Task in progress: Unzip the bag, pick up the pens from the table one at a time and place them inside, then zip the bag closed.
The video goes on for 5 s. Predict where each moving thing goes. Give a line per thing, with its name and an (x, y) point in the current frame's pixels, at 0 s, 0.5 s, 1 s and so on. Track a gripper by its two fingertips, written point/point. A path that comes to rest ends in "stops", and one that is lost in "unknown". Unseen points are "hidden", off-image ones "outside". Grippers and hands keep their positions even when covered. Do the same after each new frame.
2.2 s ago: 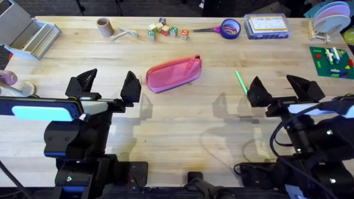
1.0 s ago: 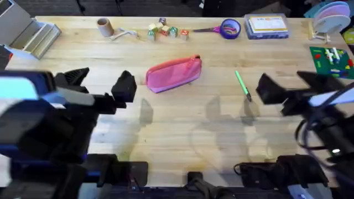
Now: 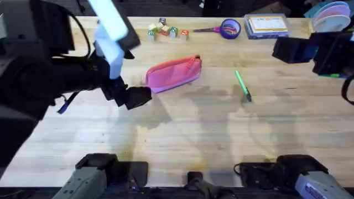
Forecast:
left gripper: (134, 57)/(151, 92) (136, 59)/(150, 90) (138, 60)/(150, 87) (142, 61)/(151, 86) (151, 65)/(158, 87) (155, 66)/(159, 84) (155, 68)/(158, 78) (155, 69)/(158, 75) stops
right gripper: (273, 54)/(283, 50) (273, 54)/(283, 50) (273, 54)/(283, 50) (273, 54)/(283, 50) (273, 54)/(283, 50) (273, 54)/(283, 50) (260, 54)/(270, 49) (237, 57)/(246, 53) (193, 70)/(200, 66) (186, 66)/(192, 63) (180, 65)/(188, 63)

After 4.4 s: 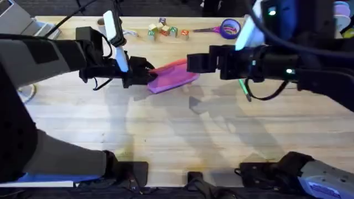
right gripper: (188, 66)/(193, 63) (181, 65)/(189, 63) (174, 64)/(185, 63) (179, 63)/(188, 62) (183, 64)/(188, 62) (186, 64)/(188, 63) (188, 64)/(189, 63) (183, 64)/(184, 63) (178, 65)/(179, 64) (173, 65)/(174, 64) (157, 69)/(159, 68)

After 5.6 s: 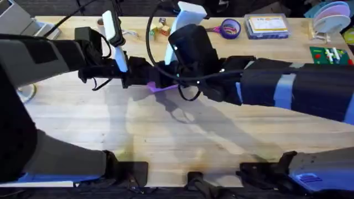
left gripper: (154, 69)/(156, 75) (154, 69)/(156, 75) (155, 65)/(159, 81) (155, 62)/(160, 85) (148, 62)/(155, 86) (142, 63)/(151, 87) stops
right gripper: (149, 72)/(150, 71) (136, 74)/(151, 71) (148, 76)/(162, 71) (158, 79)/(170, 72) (163, 67)/(175, 63) (168, 60)/(179, 57) (173, 60)/(182, 56) (179, 59)/(184, 55) (184, 57)/(187, 54) (184, 59)/(187, 57) (184, 63)/(185, 61)

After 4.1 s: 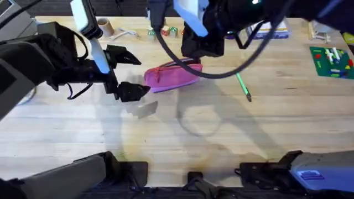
right gripper: (185, 56)/(188, 54) (184, 60)/(186, 58) (183, 64)/(185, 62) (182, 68)/(184, 65) (182, 74)/(180, 65) (181, 80)/(179, 61) (181, 87)/(177, 56) (186, 86)/(181, 53) (217, 64)/(223, 49) (242, 48)/(256, 48) (242, 63)/(258, 60)

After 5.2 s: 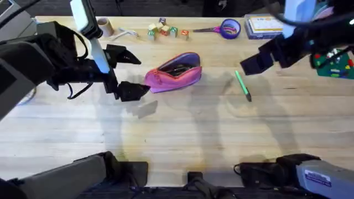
green pen with black grip: (243, 86) (243, 86) (243, 86) (243, 86) (243, 86) (244, 86) (246, 66) (221, 52) (199, 47) (193, 49) hidden
right gripper: (242, 69)/(258, 65) (237, 73)/(255, 68) (232, 77)/(252, 71) (226, 81)/(249, 74) (226, 84)/(250, 78) (240, 81)/(244, 79) (242, 60)/(246, 57) (216, 53)/(221, 50) (195, 50)/(199, 46) (187, 55)/(190, 52) (180, 63)/(181, 59)

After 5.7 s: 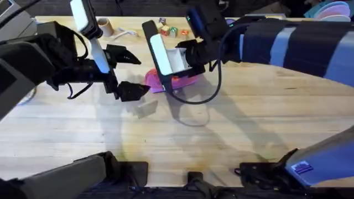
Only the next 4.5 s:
left gripper: (141, 63)/(150, 87) (141, 63)/(150, 87) (141, 63)/(150, 87) (137, 64)/(147, 87) (127, 66)/(138, 89) (123, 67)/(133, 92) (122, 67)/(132, 93) stops
right gripper: (175, 69)/(175, 65) (177, 79)/(169, 59) (181, 87)/(164, 44) (179, 83)/(168, 47) (176, 71)/(176, 53) (174, 59)/(181, 53) (164, 63)/(176, 60) (150, 80)/(164, 72) (134, 99)/(152, 87) (126, 101)/(146, 90)

